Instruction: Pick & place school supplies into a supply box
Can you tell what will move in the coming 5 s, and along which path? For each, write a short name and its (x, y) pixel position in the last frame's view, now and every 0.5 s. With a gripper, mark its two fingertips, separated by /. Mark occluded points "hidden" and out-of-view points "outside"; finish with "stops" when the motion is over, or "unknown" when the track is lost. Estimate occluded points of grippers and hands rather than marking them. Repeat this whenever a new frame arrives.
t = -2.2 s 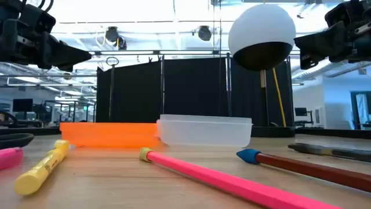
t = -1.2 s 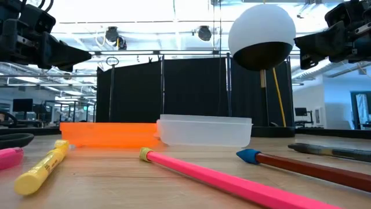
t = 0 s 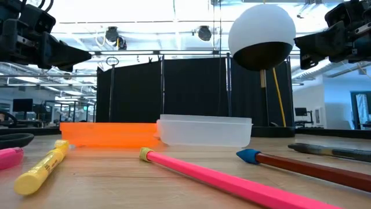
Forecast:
robot's left gripper: (91, 55)/(89, 54) (91, 55)/(89, 54) (91, 55)/(89, 54) (91, 53)/(89, 52) (92, 42)/(90, 38) (97, 65)/(97, 65) (54, 64)/(55, 63) outside/(21, 80) outside/(16, 115) outside/(18, 133) outside/(12, 158)
robot's right gripper: (297, 50)/(297, 50) (297, 50)/(297, 50) (297, 50)/(297, 50) (297, 47)/(297, 47) (296, 44)/(296, 44) (296, 41)/(296, 41) (296, 44)/(296, 44) (298, 53)/(298, 53) (297, 52)/(297, 52) (297, 49)/(297, 49) (297, 49)/(297, 49)

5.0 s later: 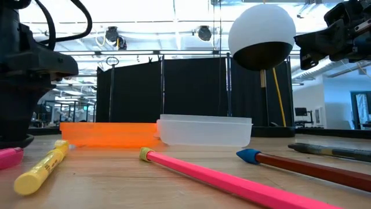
black-handled scissors: (10, 140) (7, 140) (77, 114) (147, 88) (205, 77) (202, 103) (200, 108) (198, 121) (195, 140) (192, 141) (192, 142)
robot's left gripper: outside/(12, 158) outside/(4, 163) (26, 94)/(33, 93) (162, 34)/(168, 30) (211, 90)/(215, 87) (199, 110)/(204, 109) (198, 110)/(203, 108) (199, 127)/(204, 126) (195, 133)/(210, 130) (208, 101)/(231, 94) (183, 7)/(183, 7)
robot's right gripper: (297, 49)/(297, 49) (297, 49)/(297, 49) (297, 49)/(297, 49) (297, 49)/(297, 49) (297, 56)/(297, 56) (297, 55)/(297, 55) (297, 54)/(297, 54) (297, 54)/(297, 54) (297, 55)/(297, 55) (297, 55)/(297, 55) (297, 59)/(297, 59)

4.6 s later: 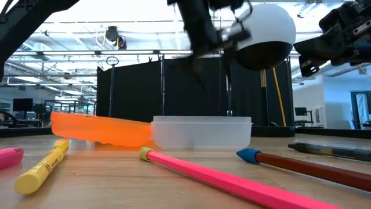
robot's left gripper: (210, 85)/(231, 78) outside outside (119, 10)/(119, 10) (102, 61)/(102, 61) (87, 58)/(87, 58) (90, 55)/(88, 55) (96, 43)/(94, 43) stops
robot's right gripper: (297, 57)/(297, 57) (298, 61)/(298, 61) (301, 60)/(301, 60) (301, 56)/(301, 56) (299, 49)/(299, 49) (298, 42)/(298, 42) (280, 31)/(280, 31) outside outside outside outside

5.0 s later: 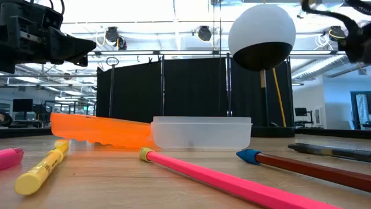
yellow highlighter: (45, 166) (45, 166) (46, 166) (48, 166) (54, 166) (71, 166) stops
grey and black marker: hidden hidden hidden hidden (217, 54) (204, 106) (202, 127) (204, 141) stops
robot's left gripper: (96, 44)/(94, 43) (96, 44)/(94, 43) (96, 44)/(94, 43) (96, 41)/(94, 39) (96, 36)/(94, 35) (96, 36)/(94, 35) (96, 36)/(94, 35) (96, 38)/(94, 37) (96, 36)/(94, 34) (96, 35)/(94, 34) (104, 44)/(103, 42)
robot's right gripper: outside outside outside (301, 37)/(303, 39) (211, 62)/(212, 63) (199, 114)/(201, 116) (200, 124)/(202, 126) (201, 122)/(207, 126) (209, 41)/(212, 45) (248, 52)/(249, 52) (267, 53)/(267, 53)

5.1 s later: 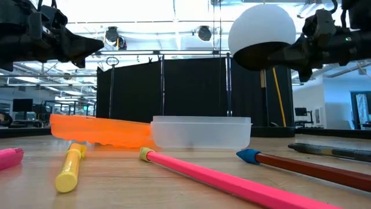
pink highlighter: (7, 158) (7, 158) (7, 158) (7, 158) (7, 158) (7, 158) (7, 158) (7, 158) (14, 160) (21, 162) (79, 136)
robot's left gripper: (104, 44)/(103, 43) (103, 45)/(102, 44) (98, 53)/(97, 51) (98, 27)/(97, 27) (116, 19)/(116, 19) (34, 34)/(34, 34) outside outside outside outside outside
robot's right gripper: (268, 56)/(268, 56) (270, 53)/(270, 53) (277, 35)/(277, 35) (293, 30)/(293, 30) (298, 35)/(298, 35) (299, 37)/(299, 37) (299, 37)/(299, 37) (300, 41)/(300, 41) stops

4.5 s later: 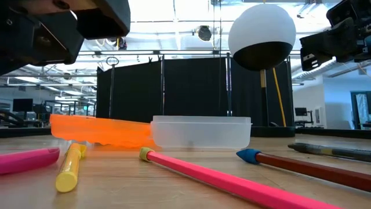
pink highlighter: (21, 162) (79, 136) (137, 110) (195, 84) (188, 108) (182, 132) (181, 141) stops
robot's left gripper: outside outside (169, 50)/(174, 48) (192, 84)/(195, 83) (181, 118)/(184, 117) (179, 129)/(182, 129) (191, 116)/(206, 112) (160, 11)/(169, 6) outside outside (99, 12)/(99, 12)
robot's right gripper: (303, 40)/(303, 40) (303, 40)/(303, 40) (303, 40)/(303, 40) (303, 42)/(303, 42) (304, 45)/(304, 45) (304, 45)/(304, 45) (304, 45)/(304, 45) (307, 42)/(307, 42) (312, 29)/(312, 29) (312, 32)/(312, 32) (307, 23)/(307, 23)

